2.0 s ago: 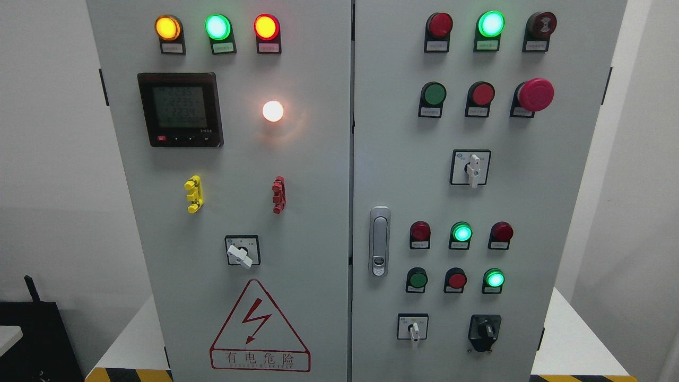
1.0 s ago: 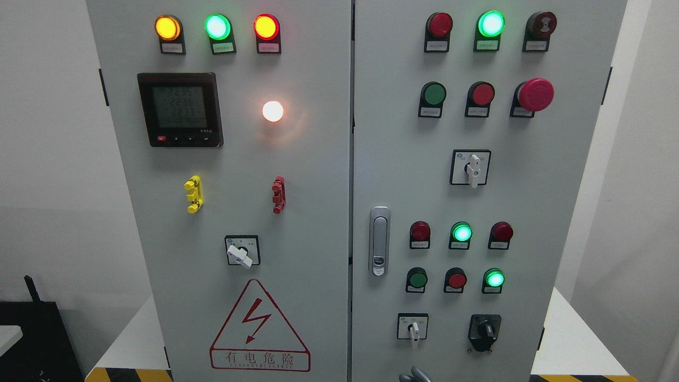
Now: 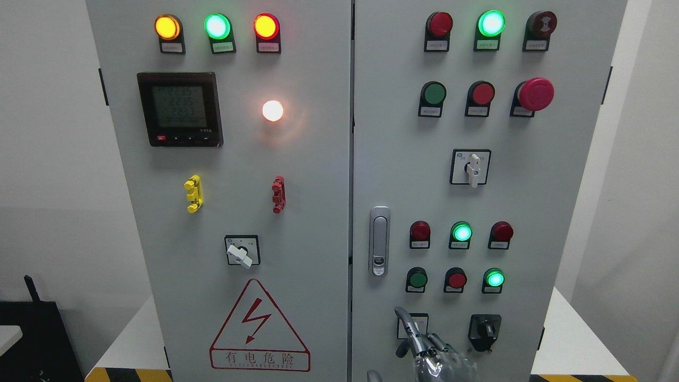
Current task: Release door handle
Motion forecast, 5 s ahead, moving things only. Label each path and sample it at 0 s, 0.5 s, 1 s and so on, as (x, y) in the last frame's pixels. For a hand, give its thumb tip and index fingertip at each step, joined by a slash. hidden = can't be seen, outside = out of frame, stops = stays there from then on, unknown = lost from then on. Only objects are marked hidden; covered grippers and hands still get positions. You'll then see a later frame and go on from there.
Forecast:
right robot hand: (370, 372)/(398, 309) (368, 361)/(394, 299) (368, 341)/(396, 283) (365, 331)/(390, 276) (362, 324)/(386, 271) (360, 323)/(384, 270) (358, 323)/(382, 269) (358, 324)/(381, 268) stops

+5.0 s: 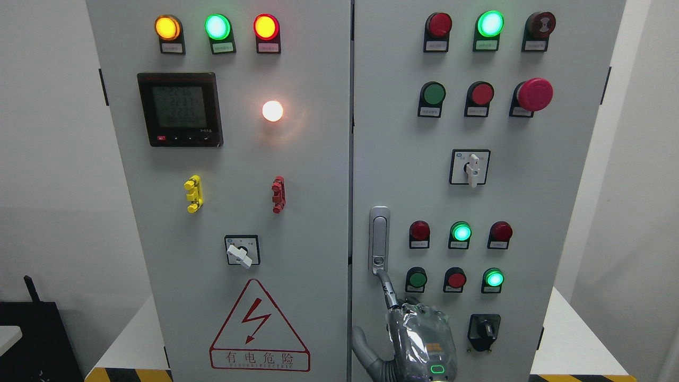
right robot hand: (356, 328)/(380, 270) (355, 328)/(379, 270) (354, 329)/(379, 271) (354, 330)/(379, 271) (354, 329)/(378, 270) (353, 326)/(378, 268) (353, 325)/(378, 269) (353, 325)/(379, 269) (351, 325)/(378, 271) (344, 327)/(366, 276) (336, 328)/(355, 286)

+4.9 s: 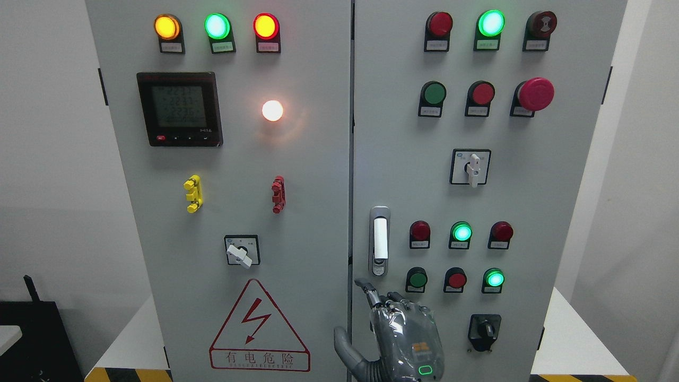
right robot hand: (338, 328)/(356, 281) (327, 328)/(348, 306) (330, 328)/(355, 337) (336, 325)/(371, 350) (351, 314)/(388, 339) (365, 304)/(402, 325) (374, 293)/(410, 314) (380, 284)/(416, 307) (383, 278)/(419, 301) (382, 273)/(418, 297) (380, 271)/(416, 296)

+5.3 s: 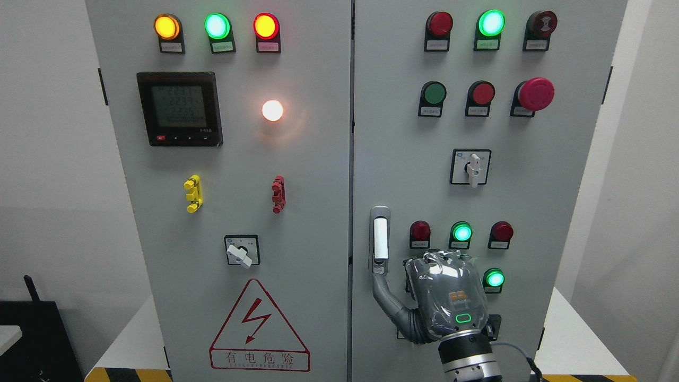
right robot hand: (378, 273)/(414, 298) (377, 272)/(413, 297) (376, 271)/(412, 296) (375, 268)/(411, 293) (373, 266)/(409, 292) (370, 264)/(407, 290) (368, 264)/(405, 290) (367, 262)/(404, 287) (369, 260)/(405, 286) stops

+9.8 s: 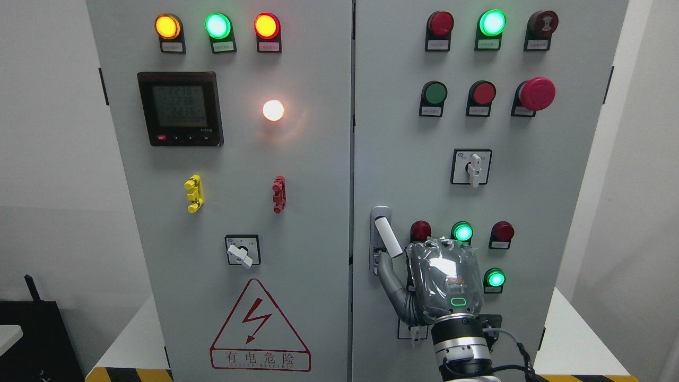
right robot hand: (382, 253)/(414, 285) (386, 253)/(416, 286) (390, 253)/(418, 286) (393, 252)/(420, 286) (392, 251)/(418, 285) (395, 250)/(421, 284) (396, 250)/(421, 284) (393, 250)/(419, 284) (397, 248)/(422, 283) stops

